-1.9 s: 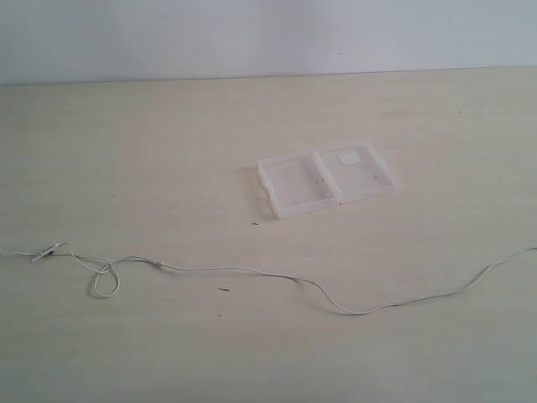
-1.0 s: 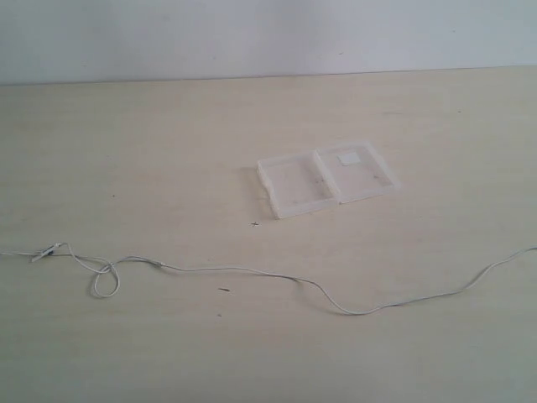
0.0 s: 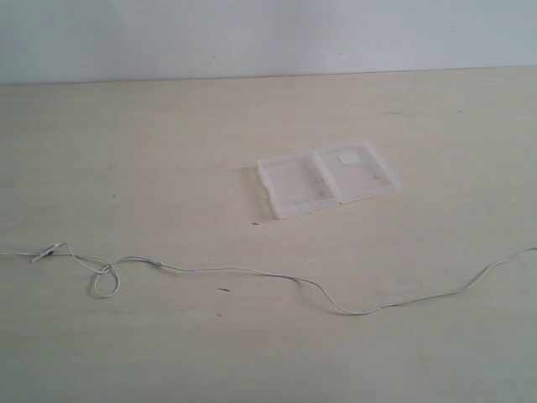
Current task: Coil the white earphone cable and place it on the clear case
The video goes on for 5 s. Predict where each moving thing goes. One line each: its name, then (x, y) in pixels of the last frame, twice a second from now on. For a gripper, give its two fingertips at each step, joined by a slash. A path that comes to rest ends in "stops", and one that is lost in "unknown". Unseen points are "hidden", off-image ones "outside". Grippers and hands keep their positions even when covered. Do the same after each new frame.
robot's right gripper: outside outside outside outside (507, 153)/(508, 151) (437, 260)/(433, 239) (394, 289)/(391, 259) (389, 299)/(385, 261) (394, 317)/(388, 281) (396, 324)/(391, 292) (399, 326)/(394, 294)

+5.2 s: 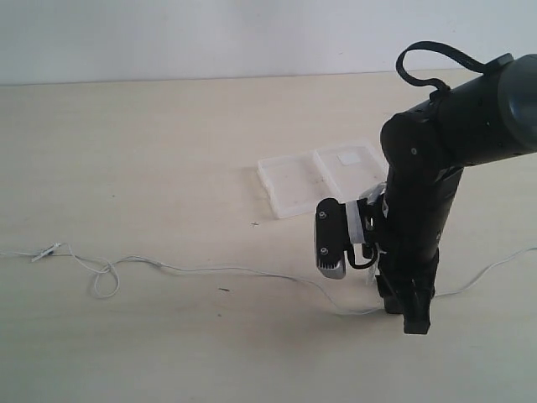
white earphone cable: (239, 269) (239, 269) (239, 266) (239, 266) (239, 267) (239, 267) (241, 241) (248, 219) (251, 220) (252, 221) (253, 210)
robot's right gripper: (397, 321)/(392, 290) (397, 320)/(392, 293) (398, 318)/(395, 305) (398, 316)/(398, 315) (406, 312)/(406, 311) (400, 282)/(400, 281) (395, 220)/(395, 219) (398, 169)/(398, 168) (398, 170)/(398, 169) (399, 171)/(399, 170) (404, 176)/(404, 175)

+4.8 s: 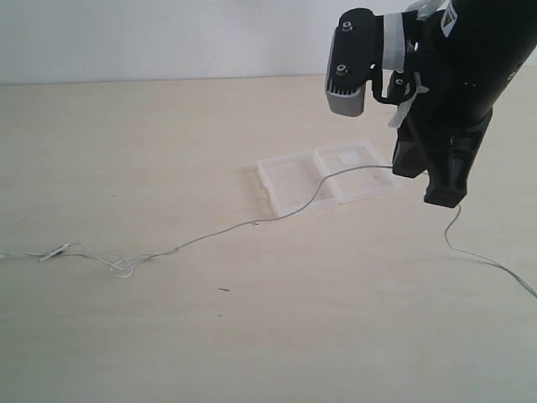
white earphone cable: (252, 222) (254, 197) (259, 176) (266, 166) (271, 165) (265, 161) (248, 153) (256, 145) (275, 136) (356, 146) (372, 160)
robot's right gripper: (401, 173)/(401, 172) (398, 135)/(398, 134) (381, 49)/(381, 48) outside outside outside outside outside outside outside outside

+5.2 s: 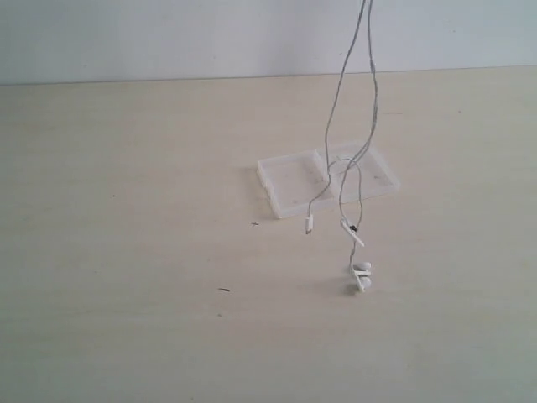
white earphone cable: (349, 161) (350, 161) (344, 161) (341, 161) (341, 161) (341, 161) (340, 161) (337, 162) (334, 163) (335, 160) (351, 163)
robot's left gripper: outside outside outside/(263, 43) (291, 9)/(332, 55) (341, 11)/(390, 57) (345, 4)/(395, 43) (365, 1)/(417, 40) outside/(409, 21) (393, 9)/(394, 9) (396, 4)/(396, 5) outside/(416, 30)

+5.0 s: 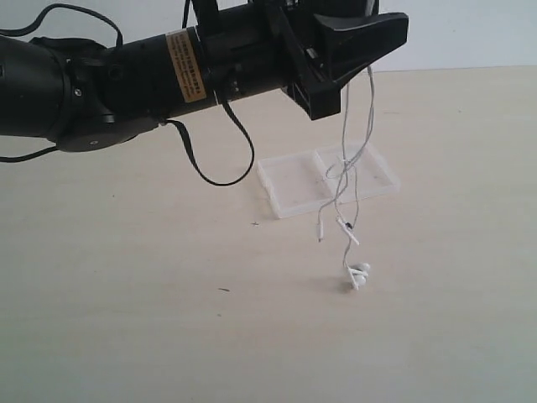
white earphone cable: (351, 163) (365, 166) (359, 166) (356, 151) (350, 134) (320, 118) (317, 101) (321, 104) (337, 105) (336, 104) (326, 105)
robot's left gripper: outside/(416, 30) (381, 28)/(416, 65) (390, 61)/(404, 76) (391, 39)/(393, 41) outside/(393, 0) outside outside outside stops
robot's right gripper: outside outside outside outside outside outside outside (535, 39)/outside outside outside outside

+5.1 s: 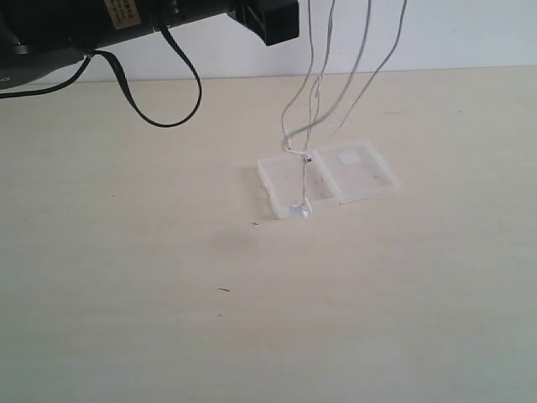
white earphone cable: (324, 106) (323, 105) (323, 105) (334, 109) (354, 100) (379, 100) (420, 113) (393, 114) (395, 114) (394, 107) (385, 105)
robot's left gripper: outside outside outside outside outside outside outside outside/(408, 28) (380, 42)/(435, 95) (380, 49)/(439, 94) (383, 54)/(425, 84)

